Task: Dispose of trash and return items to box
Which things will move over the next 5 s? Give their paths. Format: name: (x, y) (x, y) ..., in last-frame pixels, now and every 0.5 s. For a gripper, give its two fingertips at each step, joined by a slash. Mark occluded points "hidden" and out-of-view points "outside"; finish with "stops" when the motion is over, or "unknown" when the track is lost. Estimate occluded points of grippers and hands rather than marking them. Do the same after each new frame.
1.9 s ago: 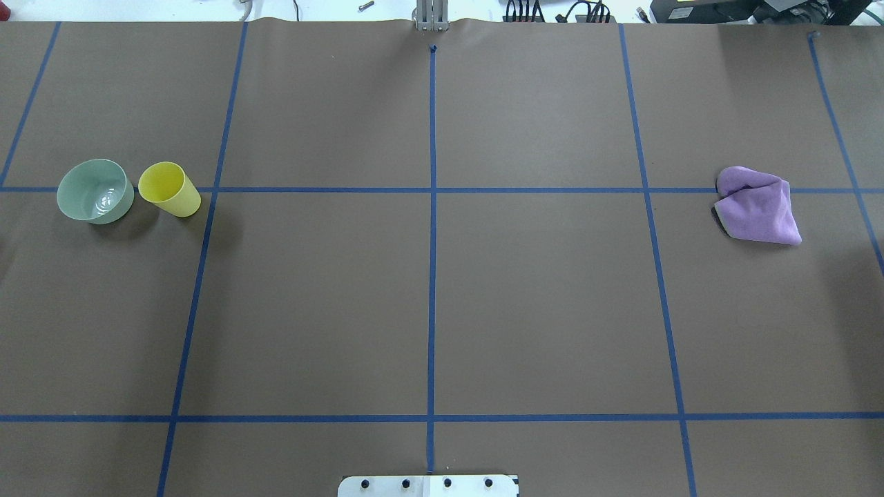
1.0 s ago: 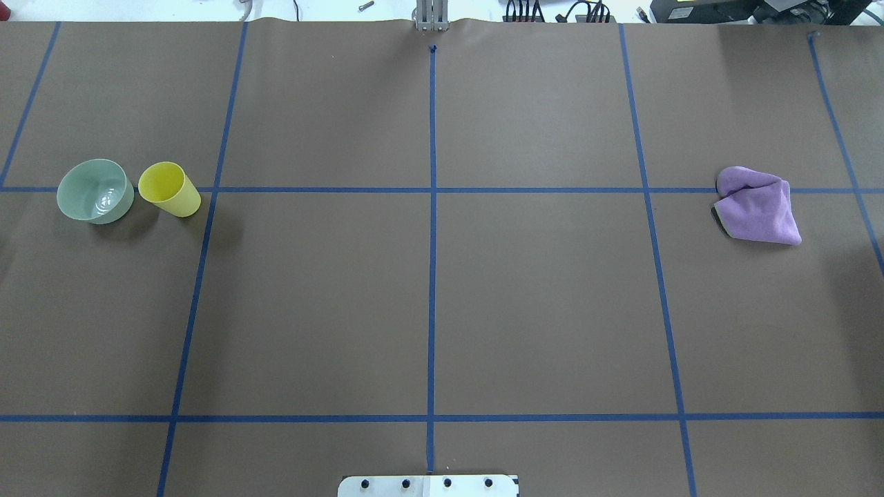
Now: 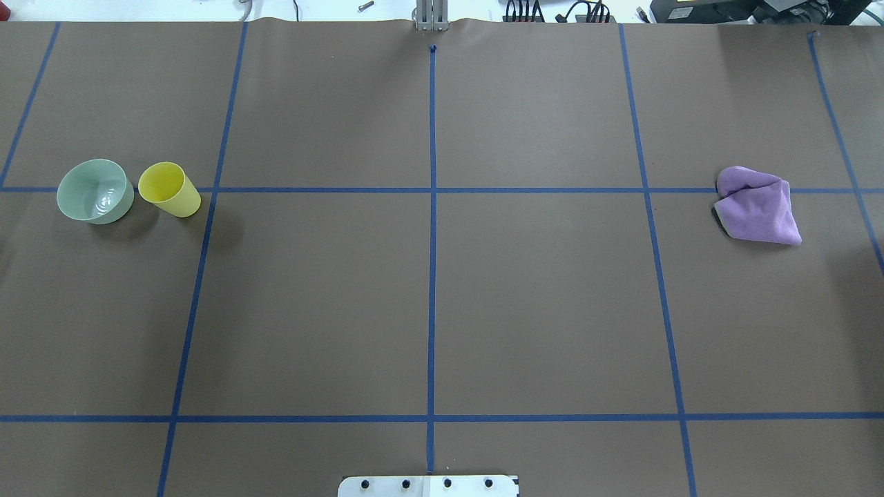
yellow cup: (168, 189) (168, 189) (168, 189) (168, 189) (150, 183) (103, 167) (79, 159) hidden hidden hidden hidden
left gripper: outside (80, 152)/(77, 163) (149, 166)/(146, 177) (173, 169)/(170, 178) (148, 162)/(145, 172) (90, 147)/(87, 157) (59, 139)/(57, 149) outside outside outside outside

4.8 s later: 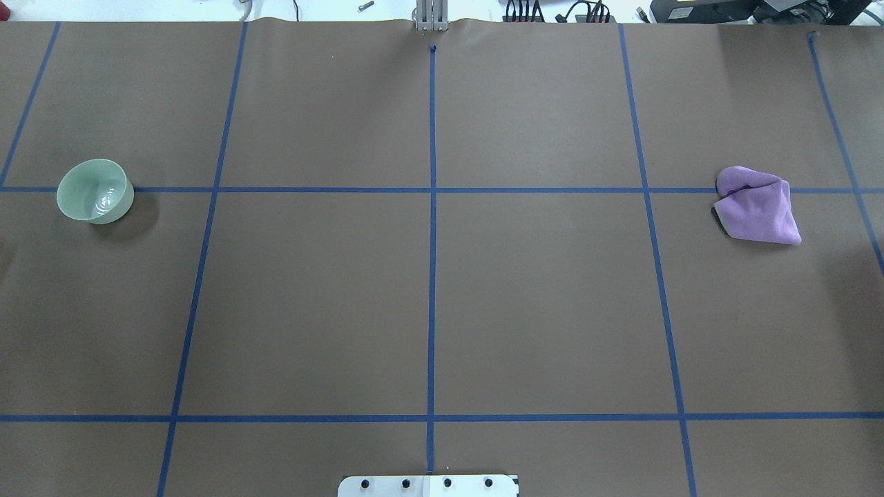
pale green bowl: (95, 191) (95, 191) (95, 191) (95, 191) (95, 191) (95, 191) (98, 193) (110, 190) (66, 165) hidden hidden
left gripper: outside outside outside outside (35, 148)/(32, 157) (89, 155)/(86, 163) (101, 174)/(98, 182) (99, 177)/(97, 185) outside outside outside

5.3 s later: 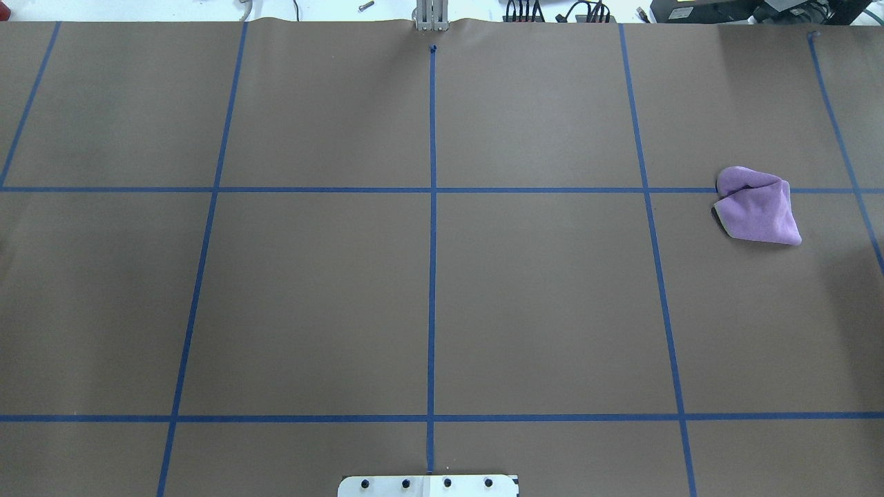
right gripper: outside outside outside outside outside outside outside (867, 157)/(869, 168) (787, 138)/(785, 153) (746, 149)/(745, 164) (762, 169)/(761, 182)

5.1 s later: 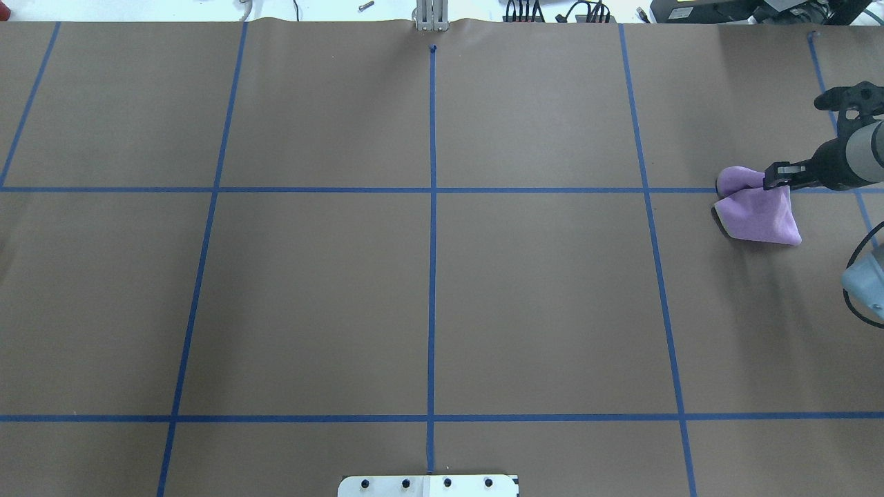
purple cloth: (757, 207) (749, 199) (780, 183) (853, 174) hidden hidden hidden hidden hidden hidden hidden
right gripper: (767, 174)/(765, 186) (769, 168)/(769, 177) (810, 150)/(812, 161) outside outside outside outside outside outside outside outside

